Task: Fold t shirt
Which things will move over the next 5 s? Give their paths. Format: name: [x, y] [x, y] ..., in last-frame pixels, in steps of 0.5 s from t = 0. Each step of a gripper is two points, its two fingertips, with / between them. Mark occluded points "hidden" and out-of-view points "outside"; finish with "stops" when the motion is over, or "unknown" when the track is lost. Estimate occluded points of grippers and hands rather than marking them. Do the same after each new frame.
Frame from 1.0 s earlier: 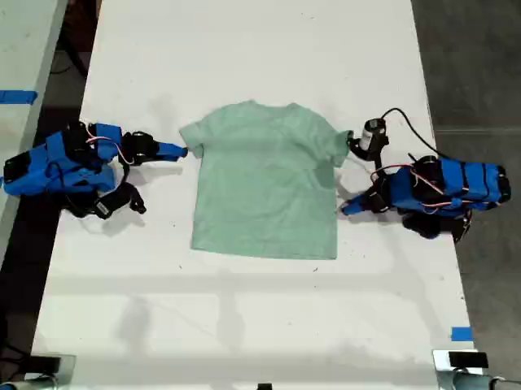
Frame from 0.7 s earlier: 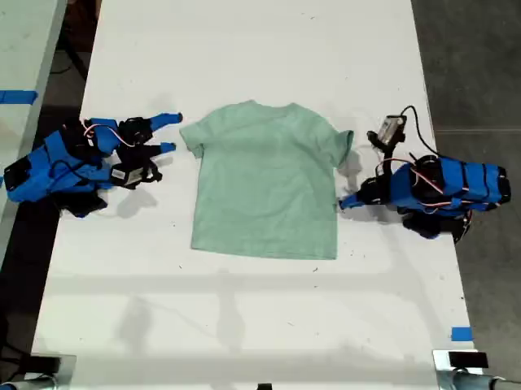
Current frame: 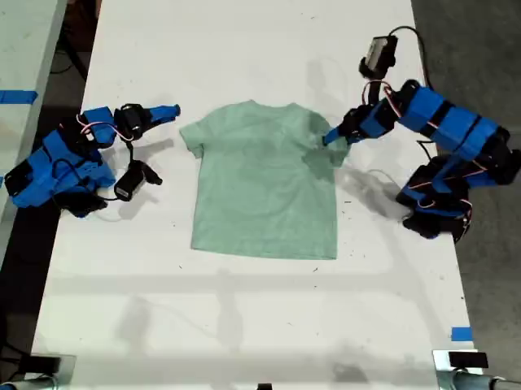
robot's left gripper: [177, 113]/[180, 120] [175, 111]/[178, 118] [175, 112]/[177, 118] [173, 112]/[176, 120] [164, 121]/[170, 132] [180, 200]/[176, 208] [163, 230]/[157, 237] [163, 231]/[156, 238] [187, 158]/[187, 162] [172, 115]/[172, 116] [169, 118]/[169, 118]
robot's right gripper: [348, 138]/[332, 135] [360, 138]/[345, 136] [340, 126]/[340, 126] [281, 161]/[274, 163] [334, 152]/[325, 152] [352, 177]/[352, 177] stops

